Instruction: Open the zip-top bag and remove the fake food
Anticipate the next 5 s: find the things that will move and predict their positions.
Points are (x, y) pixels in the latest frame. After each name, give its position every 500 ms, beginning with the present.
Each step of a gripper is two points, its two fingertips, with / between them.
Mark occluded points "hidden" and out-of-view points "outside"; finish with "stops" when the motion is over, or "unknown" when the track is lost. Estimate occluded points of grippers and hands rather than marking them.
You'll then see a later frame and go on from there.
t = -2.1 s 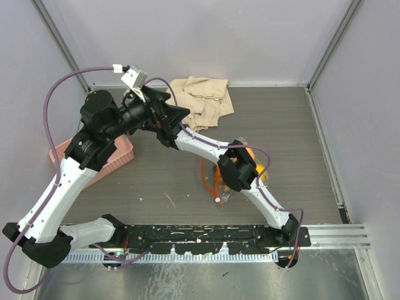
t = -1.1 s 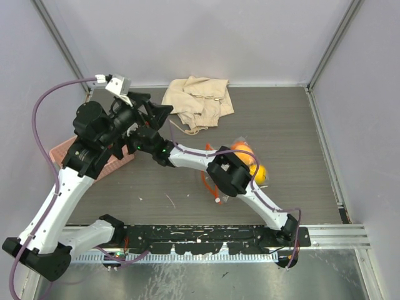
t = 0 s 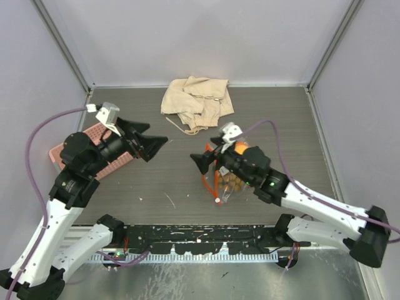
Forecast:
orange fake persimmon: (239, 151) hidden hidden hidden (241, 154) (241, 154) (242, 154) (242, 154) (244, 154) (247, 153) (249, 155)
yellow fake lemon: hidden hidden hidden hidden (257, 174) (257, 174) hidden hidden hidden hidden (254, 184)
robot's left gripper: (151, 125)/(168, 136) (177, 155)/(186, 156) (192, 167)/(197, 167) (197, 172)/(203, 170) (204, 179)/(211, 175) (208, 175)/(215, 170) (210, 172)/(217, 166) (213, 171)/(220, 164) (212, 166)/(217, 161) (218, 163)/(224, 157) (226, 158)/(226, 158)
robot's right gripper: (191, 154)/(210, 139) (208, 161)/(229, 152) (210, 158)/(221, 154) (216, 158)/(216, 158) (213, 163)/(214, 162) (210, 163)/(210, 163) (209, 165)/(209, 165) (210, 163)/(211, 163) (209, 166)/(210, 166) stops

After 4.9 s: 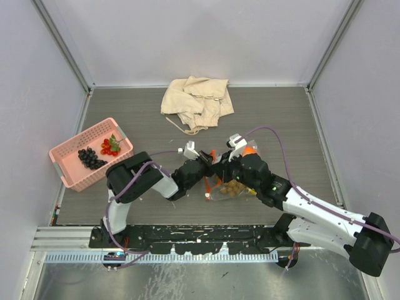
clear zip-top bag with orange zipper: (233, 172) (233, 173) (231, 174) (230, 175) (227, 177) (224, 179) (220, 181) (218, 180) (215, 180) (211, 180) (208, 179)
yellow-brown longan bunch: (229, 182) (227, 182) (225, 184) (219, 181) (212, 176) (207, 172) (204, 170) (202, 167) (202, 165) (202, 161) (201, 158)
fake peach: hidden hidden hidden (240, 173) (237, 176) (235, 178) (232, 180) (230, 180) (227, 181) (223, 181) (219, 180)
yellow fake lemon: (254, 184) (253, 185) (251, 188) (248, 190) (243, 193) (238, 196) (234, 198) (230, 199) (226, 199) (220, 200) (214, 199)
robot's left gripper: (225, 159)/(226, 158) (224, 159)/(225, 158) (222, 163)/(222, 163) (216, 163)/(217, 163) (213, 159)/(214, 160) (209, 156)/(210, 156) (203, 153)/(204, 154) (198, 153)/(199, 153) (198, 148)/(199, 148) (202, 145)/(203, 146) (198, 140)/(199, 141)
robot's right gripper: (211, 166)/(212, 166) (223, 162)/(223, 162) (222, 155)/(223, 155) (227, 153)/(227, 152) (225, 157)/(226, 157) (224, 161)/(224, 161) (223, 162)/(224, 162) (223, 163)/(223, 163) (219, 164)/(220, 164) (216, 165)/(216, 165) (214, 164)/(215, 164)

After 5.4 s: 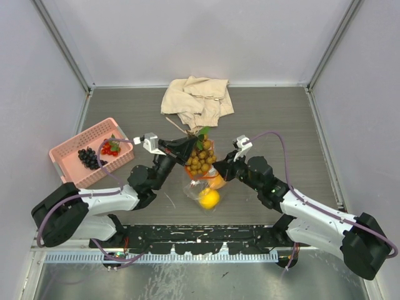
clear zip-top bag with orange zipper: (205, 178) (200, 177) (195, 175) (194, 173) (199, 169) (212, 162) (224, 156) (223, 157) (223, 162) (223, 164) (223, 166)
yellow-brown longan bunch: (200, 154) (201, 151) (201, 148) (200, 147) (202, 147) (197, 151) (188, 155) (158, 162) (128, 164) (116, 159) (110, 153)
fake peach: (216, 180) (211, 179) (206, 177) (203, 175) (207, 171) (220, 167) (235, 161) (235, 157) stops
orange fake persimmon: hidden hidden hidden (192, 164) (198, 160) (214, 153) (232, 145) (228, 147) (226, 150) (225, 152) (225, 153)
yellow fake lemon: (209, 198) (199, 193) (190, 189) (188, 188) (193, 185) (210, 181) (228, 175) stops
robot's left gripper: (194, 135)/(195, 135) (193, 134)/(194, 134) (194, 128)/(195, 128) (189, 127)/(189, 127) (190, 125)/(190, 125) (190, 127)/(190, 127) (176, 133)/(176, 133) (153, 141)/(154, 141) (127, 143)/(128, 143) (114, 137)/(115, 137) (100, 130)/(101, 130)
robot's right gripper: (213, 164)/(213, 164) (209, 164)/(209, 164) (207, 162)/(207, 162) (207, 160)/(207, 160) (211, 155)/(211, 155) (220, 148)/(220, 148) (228, 143)/(228, 143) (227, 146)/(227, 146) (222, 152)/(222, 152) (222, 155)/(223, 155) (222, 157)/(223, 157)

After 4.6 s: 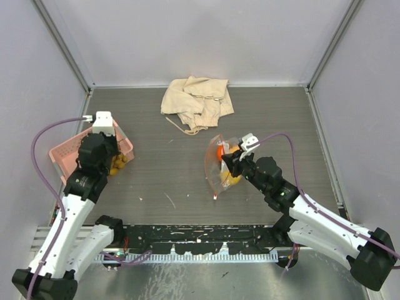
clear zip-top bag with orange zipper: (223, 165) (223, 166) (223, 167) (223, 167) (223, 167) (222, 168) (220, 169) (218, 170) (213, 172) (206, 175) (203, 176)
yellow-brown longan bunch: (113, 157) (108, 151) (108, 150) (109, 147) stops
fake peach: (234, 154) (233, 154) (233, 154) (233, 154) (233, 154) (232, 154) (230, 154) (227, 155) (223, 157) (216, 161) (215, 163)
orange fake persimmon: (225, 152) (224, 154) (224, 154) (224, 154) (223, 154) (222, 155) (221, 154) (221, 154) (218, 155) (212, 158) (211, 158)
yellow fake lemon: (231, 176) (231, 176) (231, 176) (231, 176) (231, 176) (230, 176) (230, 176) (229, 177) (226, 179) (220, 183) (219, 183)
robot's left gripper: (110, 135)/(111, 135) (98, 128)/(100, 128) (88, 131)/(90, 130) (71, 142)/(90, 127) (89, 136)/(106, 120) (149, 145)/(160, 140) (187, 166)/(195, 168) (207, 177)/(213, 179) (204, 172)/(209, 175) (198, 181)/(204, 185) (196, 180)/(204, 185)
robot's right gripper: (222, 156)/(223, 155) (222, 157)/(222, 157) (220, 158)/(221, 158) (221, 159)/(221, 158) (221, 159)/(221, 159) (220, 161)/(221, 160) (217, 164)/(218, 164) (215, 166)/(216, 165) (205, 162)/(205, 162) (205, 169)/(210, 163) (223, 170)/(229, 169)

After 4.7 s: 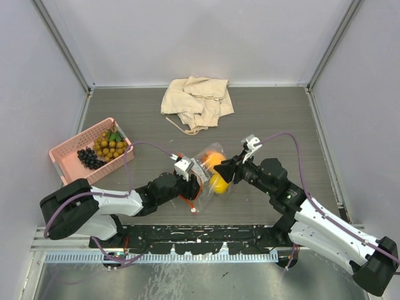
fake peach: (215, 163) (214, 163) (212, 163) (204, 165) (198, 171) (195, 174) (193, 175) (192, 174) (190, 173) stops
robot's left gripper: (197, 181)/(205, 186) (194, 178)/(203, 183) (190, 175)/(203, 181) (188, 173)/(203, 179) (186, 174)/(202, 179) (184, 173)/(201, 173) (185, 174)/(203, 172) (184, 175)/(203, 173) (183, 175)/(199, 174) stops
robot's right gripper: (215, 166)/(221, 162) (226, 160)/(232, 160) (225, 158)/(227, 158) (215, 159)/(216, 159) (211, 163)/(212, 162) (212, 165)/(214, 164) (211, 168)/(213, 168) (212, 168)/(214, 168) (213, 169)/(218, 168) (212, 169)/(221, 166) (206, 169)/(212, 167)

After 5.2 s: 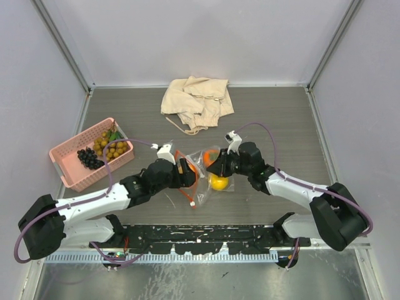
fake peach: (188, 172) (182, 173) (173, 173) (161, 165) (144, 156) (126, 155) (108, 157) (95, 161) (90, 161) (84, 166) hidden
robot's left gripper: (182, 176)/(197, 176) (177, 175)/(191, 175) (168, 177)/(183, 177) (154, 168)/(171, 167) (137, 160)/(154, 157) (121, 157)/(137, 151) (99, 161)/(113, 150) (86, 166)/(99, 152) (81, 166)/(93, 153) (72, 175)/(84, 155) (87, 161)/(99, 142)
robot's right gripper: (207, 169)/(208, 168) (212, 166)/(212, 166) (214, 168)/(214, 167) (214, 168)/(215, 168) (215, 168)/(215, 168) (216, 169)/(216, 169) (213, 168)/(213, 168) (211, 170)/(211, 170) stops

